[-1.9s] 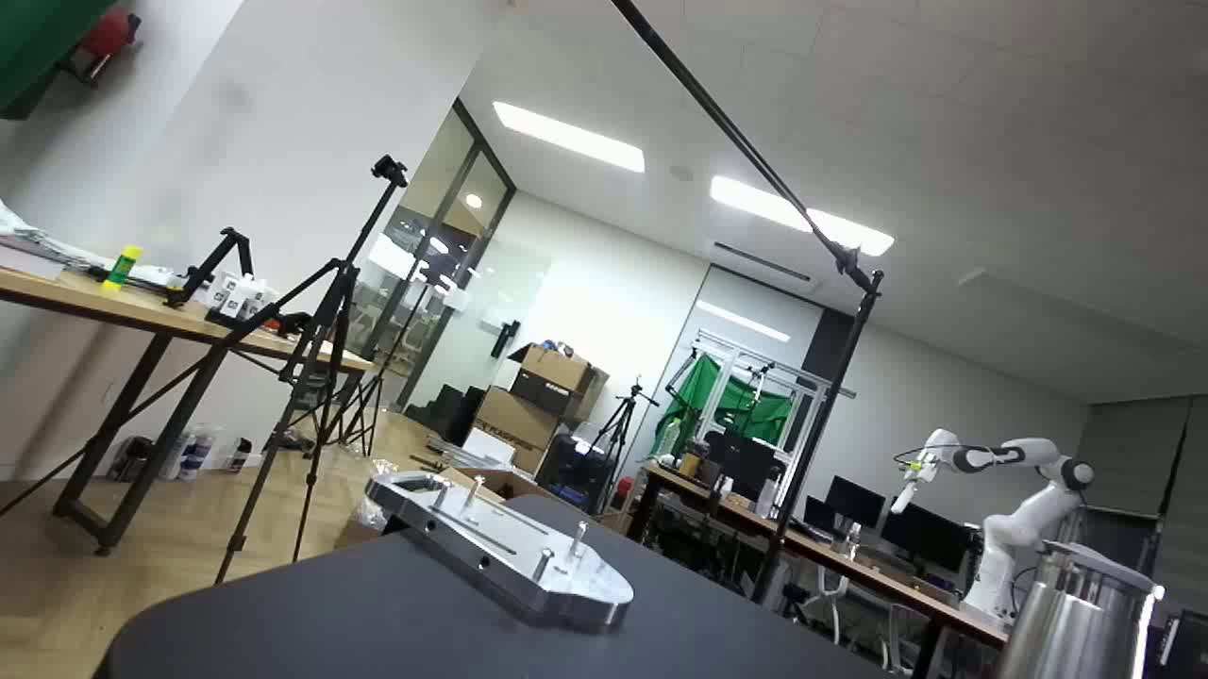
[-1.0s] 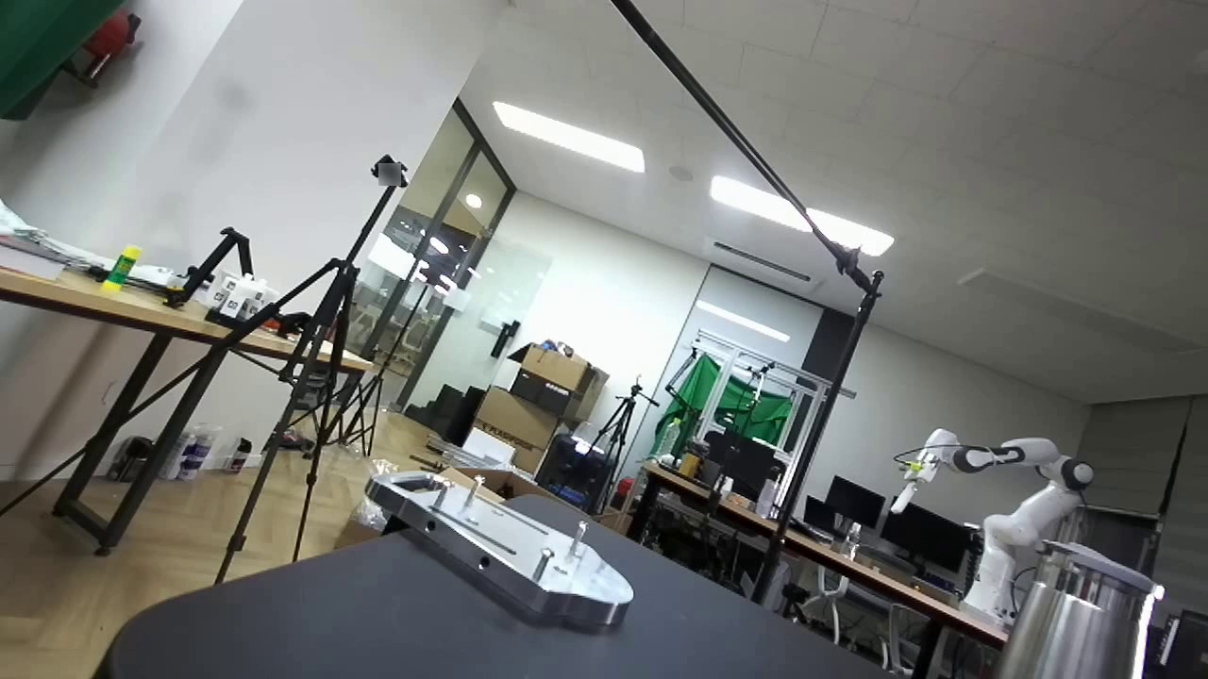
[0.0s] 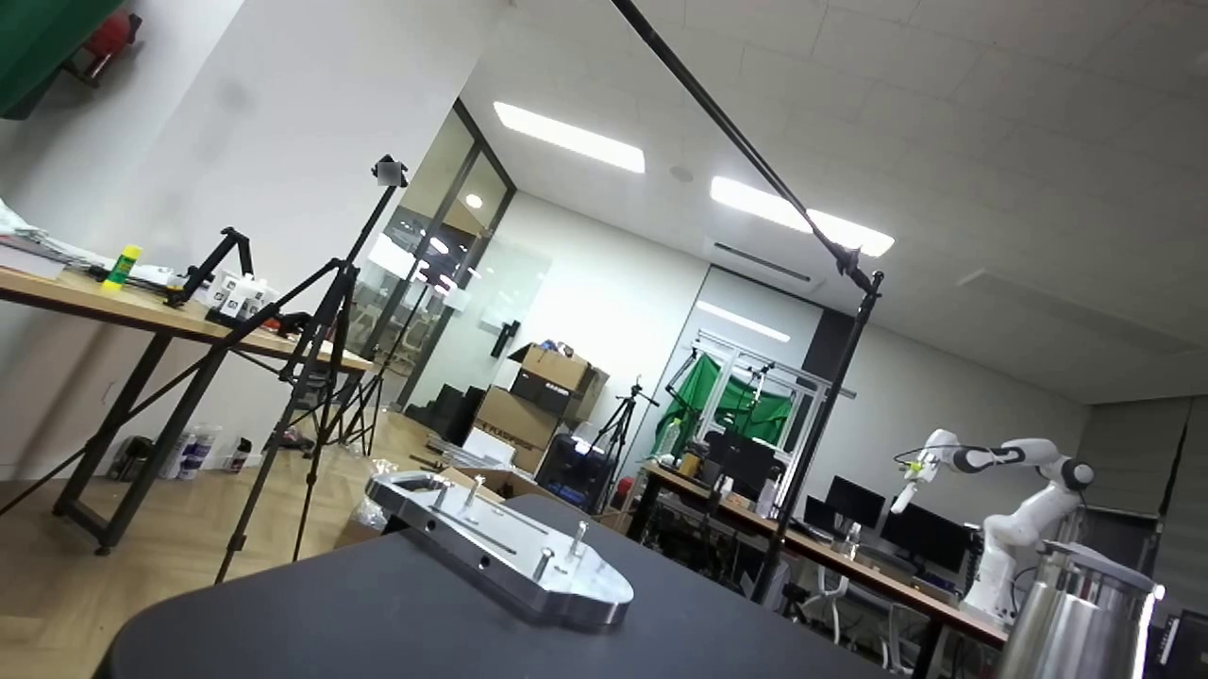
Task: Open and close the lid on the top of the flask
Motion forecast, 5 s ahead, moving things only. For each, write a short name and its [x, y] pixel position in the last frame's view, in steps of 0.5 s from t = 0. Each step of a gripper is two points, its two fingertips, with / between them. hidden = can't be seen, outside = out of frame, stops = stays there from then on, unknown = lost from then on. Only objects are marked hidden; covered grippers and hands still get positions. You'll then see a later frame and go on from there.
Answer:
gripper: outside outside outside outside [1194, 537]/[1193, 537] [1127, 513]/[1127, 512] [1096, 537]/[1095, 537] [1080, 546]/[1079, 546] [1077, 548]/[1077, 548] [1085, 555]/[1085, 556] [1087, 554]/[1086, 554]

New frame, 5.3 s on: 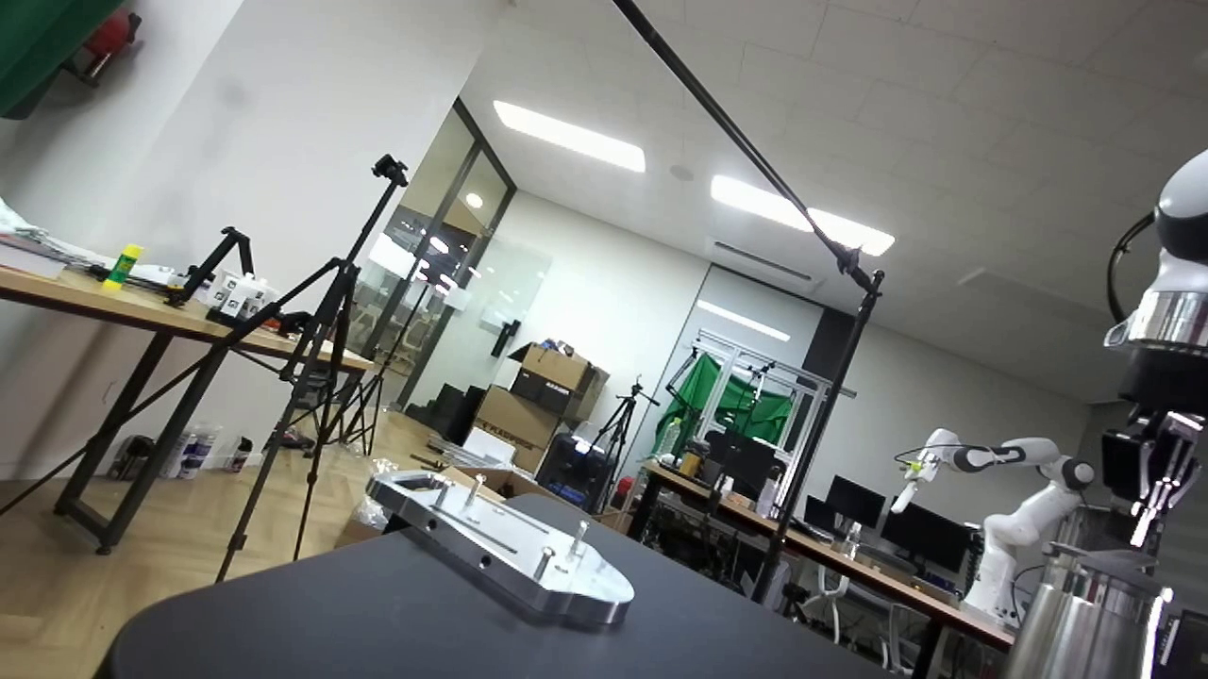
gripper: [1117, 541]/[1117, 541] [1159, 521]/[1159, 521] [1171, 550]/[1171, 550] [1174, 586]/[1173, 586] [1195, 553]/[1195, 553] [1151, 523]/[1151, 523] [1130, 545]/[1129, 545] [1138, 574]/[1138, 574] [1143, 579]/[1143, 579] [1135, 566]/[1134, 566] outside/[1195, 525]

